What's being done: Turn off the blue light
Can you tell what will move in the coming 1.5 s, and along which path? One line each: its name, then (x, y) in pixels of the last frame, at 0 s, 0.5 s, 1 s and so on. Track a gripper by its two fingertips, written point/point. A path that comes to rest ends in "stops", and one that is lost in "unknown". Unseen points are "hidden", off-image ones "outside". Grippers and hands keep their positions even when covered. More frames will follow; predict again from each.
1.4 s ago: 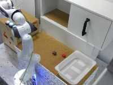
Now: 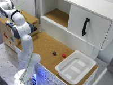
gripper: (11, 19)/(11, 19) (12, 15)/(10, 16) (15, 14)/(8, 15) (15, 13)/(8, 15)

